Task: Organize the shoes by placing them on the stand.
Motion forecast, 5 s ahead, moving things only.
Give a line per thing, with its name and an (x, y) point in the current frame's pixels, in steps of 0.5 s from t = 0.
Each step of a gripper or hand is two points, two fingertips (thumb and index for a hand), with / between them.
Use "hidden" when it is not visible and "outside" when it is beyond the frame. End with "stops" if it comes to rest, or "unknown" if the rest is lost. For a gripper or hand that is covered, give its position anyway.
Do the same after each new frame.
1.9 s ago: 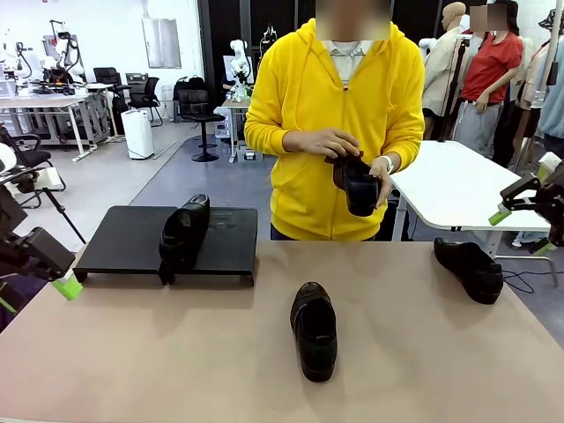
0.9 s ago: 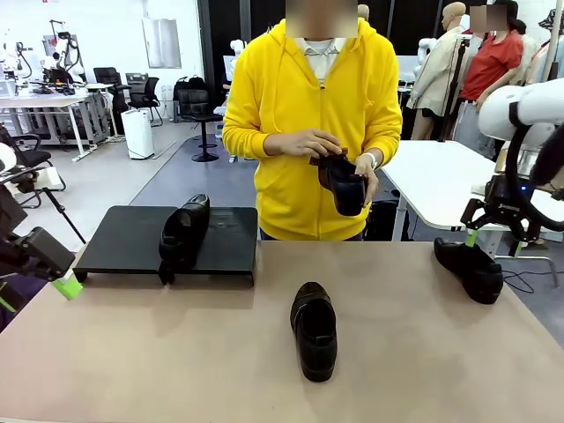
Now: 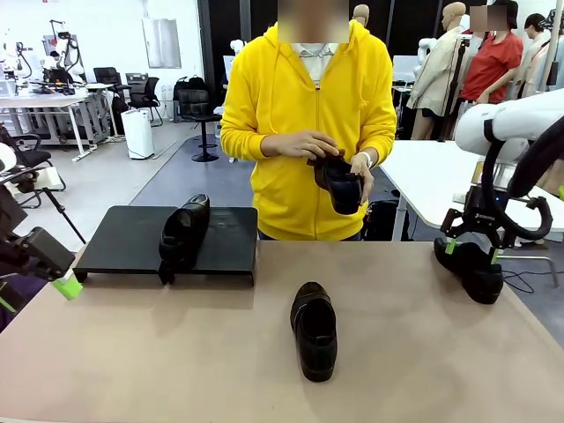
black leather shoe with buckle: (469, 270) (468, 270) (468, 270) (466, 269) (466, 269) (471, 266) (487, 243) (513, 245) (515, 270) (522, 250) (556, 227)
black leather shoe: (339, 183) (343, 182) (341, 183) (338, 182) (335, 181) (334, 182) (335, 182) (343, 189) (359, 239) (372, 305) (375, 326)
wooden shoe brush: (324, 157) (327, 154) (321, 155) (311, 142) (302, 133) (296, 140) (298, 145) (303, 148) (303, 153) (299, 158) (296, 159)
hand on the left: (324, 145)/(337, 146) (326, 143)/(339, 145) (321, 144)/(333, 147) (307, 135)/(321, 140) (295, 131)/(310, 136) (289, 143)/(304, 148) (290, 148)/(304, 153) (296, 150)/(310, 156) (294, 155)/(307, 162) (290, 158)/(302, 167) (286, 159)/(297, 168)
hand on the right: (352, 172)/(360, 204) (356, 171)/(365, 203) (354, 171)/(365, 204) (351, 169)/(361, 202) (348, 168)/(358, 201) (347, 169)/(357, 203) (349, 170)/(356, 202) (357, 178)/(364, 211) (376, 234)/(386, 267) (392, 307)/(404, 339) (395, 320)/(409, 352)
robot's right gripper: (489, 264)/(451, 254) (480, 267)/(445, 260) (475, 268)/(441, 259) (470, 273)/(445, 267) (463, 276)/(455, 273) (463, 273)/(462, 272) (481, 222)/(480, 222) (518, 242)/(517, 241) (524, 260)/(523, 259) (521, 248)/(519, 247) outside

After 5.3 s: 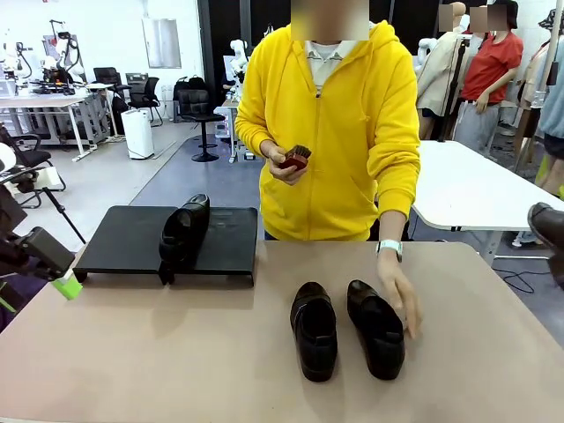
black leather shoe with buckle: (553, 238) (501, 227) (317, 271) (311, 276) (271, 306) (254, 333) (231, 354) (246, 347) (251, 356) stops
wooden shoe brush: (295, 159) (300, 174) hidden hidden hidden hidden hidden hidden hidden hidden hidden
hand on the left: (285, 159)/(296, 167) (294, 172)/(304, 182) (257, 217)/(256, 231) outside outside outside outside outside outside outside (267, 234)/(263, 244)
hand on the right: (397, 308)/(414, 337) (375, 233)/(366, 247) outside outside outside outside (360, 240)/(364, 247) (375, 240)/(378, 248) (379, 240)/(382, 248) (371, 239)/(376, 247) (372, 237)/(377, 246)
robot's right gripper: outside (491, 220)/(490, 219) (324, 264)/(323, 263) (312, 275)/(311, 274) (269, 305)/(268, 305) (246, 335)/(245, 335) (221, 359)/(219, 359) (233, 350)/(231, 350) (244, 353)/(234, 354) (263, 311)/(230, 314) (389, 240)/(352, 226)

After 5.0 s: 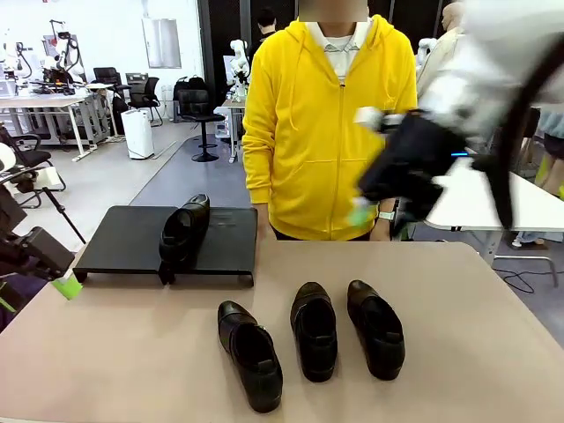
robot's left gripper: (73, 294)/(23, 304) (73, 294)/(23, 304) (73, 294)/(23, 304) (73, 294)/(23, 304) (101, 297)/(49, 310) (242, 314)/(194, 340) (244, 317)/(197, 342) (246, 319)/(204, 343) (250, 334)/(210, 356) (254, 347)/(212, 367) (252, 350)/(209, 368)
robot's right gripper: (389, 240)/(352, 226) (512, 276)/(495, 261) (517, 292)/(502, 279) stops

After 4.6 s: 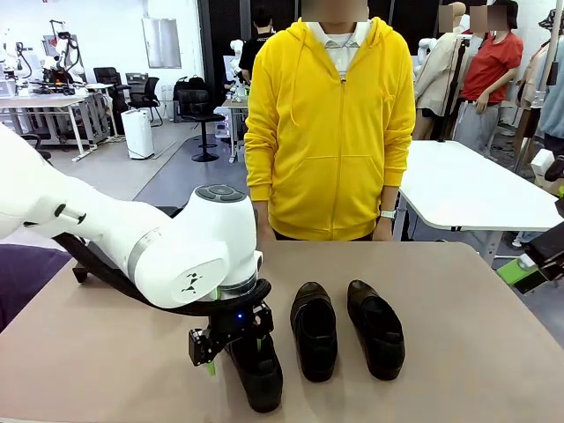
black leather shoe with buckle: (251, 356) (251, 358) (251, 359) (250, 356) (248, 332) (254, 324) (235, 234) (240, 203) (232, 204) (223, 223) (222, 229)
robot's left gripper: (255, 350)/(212, 369) (250, 352)/(210, 369) (239, 360)/(220, 368) (234, 358)/(232, 358) (235, 315)/(233, 316) (234, 325)/(232, 325) (222, 245)/(220, 246) (227, 208)/(226, 209) (219, 211)/(218, 211) (212, 224)/(211, 225) (216, 223)/(208, 225)

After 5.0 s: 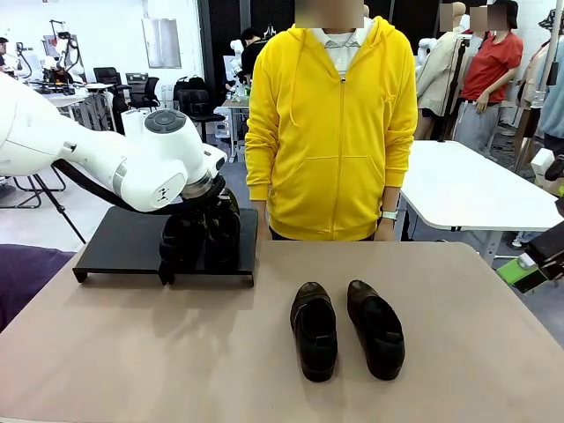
robot's left gripper: (216, 223)/(208, 225) (226, 213)/(202, 218) (251, 219)/(214, 229) (206, 320)/(161, 331) (78, 257)/(53, 287) (112, 286)/(78, 309) (109, 284)/(75, 307) stops
robot's right gripper: (516, 289)/(502, 277) (516, 289)/(502, 277) (516, 289)/(501, 277) (516, 289)/(502, 277) (516, 289)/(502, 276) (516, 289)/(502, 276) (516, 289)/(502, 276) (516, 289)/(502, 276) (516, 289)/(502, 276) (457, 262)/(422, 256) (369, 291)/(326, 294)

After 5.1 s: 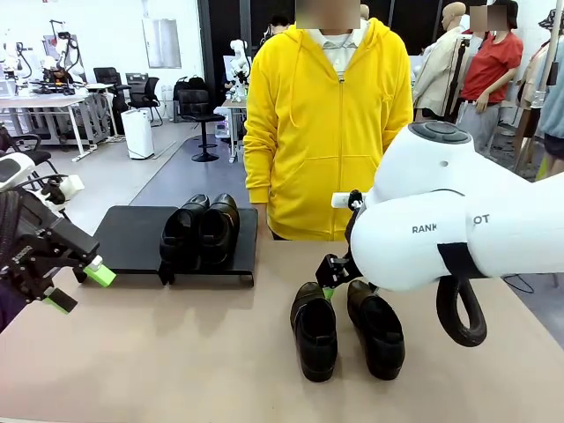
black leather shoe: (315, 331) (315, 331) (315, 331) (315, 331) (315, 331) (315, 331) (318, 331) (339, 321) (338, 328) (305, 341) (235, 357)
robot's right gripper: (370, 290)/(327, 293) (367, 314)/(324, 318) (366, 325)/(324, 328) (351, 329)/(310, 331) (346, 330)/(313, 332) (338, 333)/(324, 334) (336, 332)/(335, 332) (357, 312)/(356, 312) (373, 328)/(371, 328) (319, 350)/(317, 349) (253, 360)/(252, 360)

